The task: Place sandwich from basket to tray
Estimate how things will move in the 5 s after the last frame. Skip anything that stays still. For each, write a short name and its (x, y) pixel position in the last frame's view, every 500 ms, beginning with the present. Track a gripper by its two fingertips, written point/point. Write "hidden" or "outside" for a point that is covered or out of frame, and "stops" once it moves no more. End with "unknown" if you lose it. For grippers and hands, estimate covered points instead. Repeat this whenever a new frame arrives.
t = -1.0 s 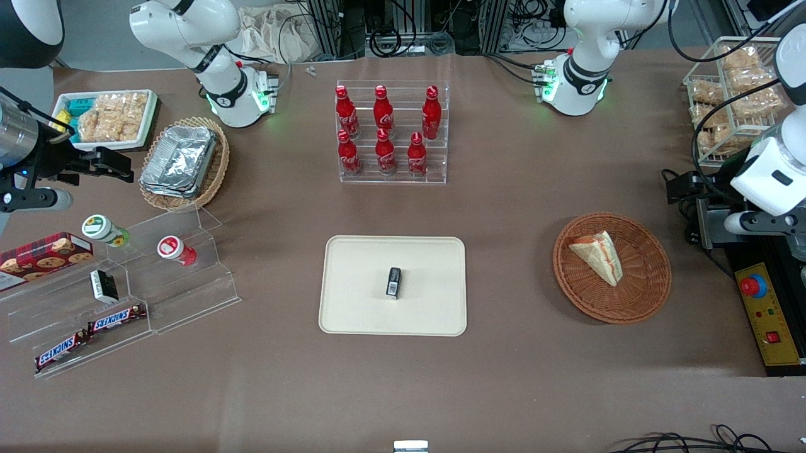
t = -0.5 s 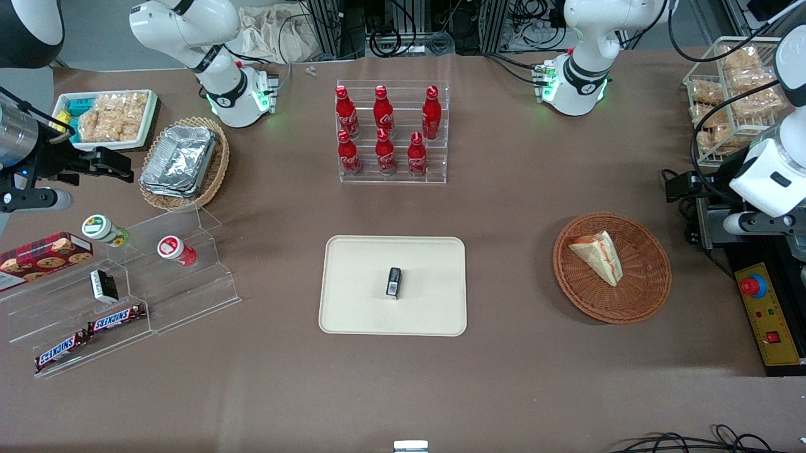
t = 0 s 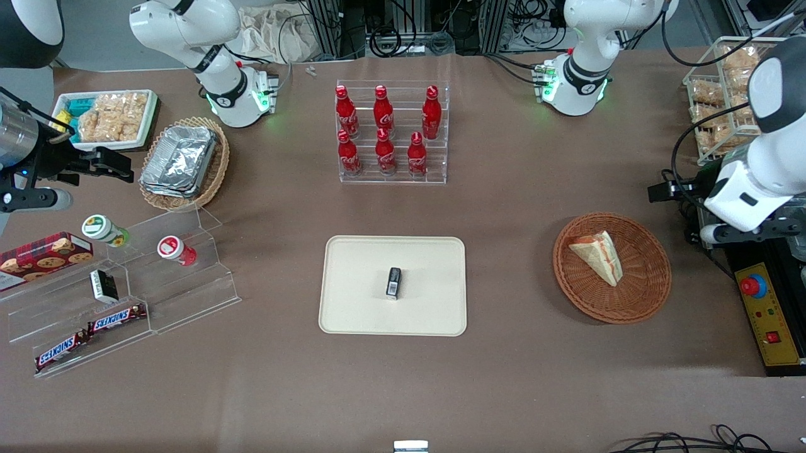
triangular wrapped sandwich: (600, 257) (600, 257) (600, 257) (600, 257) (600, 257) (600, 257) (607, 251) (623, 237) (571, 228) (497, 237) (462, 263)
gripper: (650, 205)/(695, 200) (637, 214)/(679, 206) (618, 234)/(651, 220) (607, 253)/(631, 233) (602, 265)/(623, 244) (598, 263)/(615, 244) (605, 251)/(611, 244) (630, 233)/(635, 229) (573, 223)/(579, 221) (491, 225)/(498, 225) (458, 257)/(464, 257)

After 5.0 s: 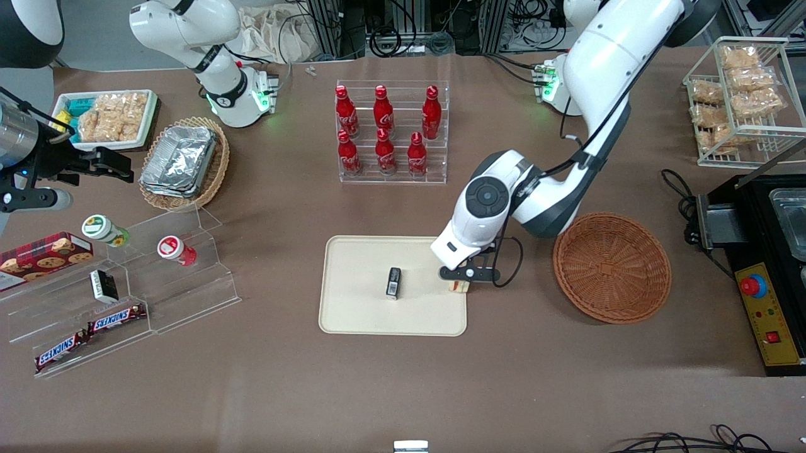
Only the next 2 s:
gripper: (458, 258)/(463, 258) (453, 267)/(458, 267) (443, 267)/(454, 267) (436, 262)/(470, 260) (480, 232)/(518, 231)

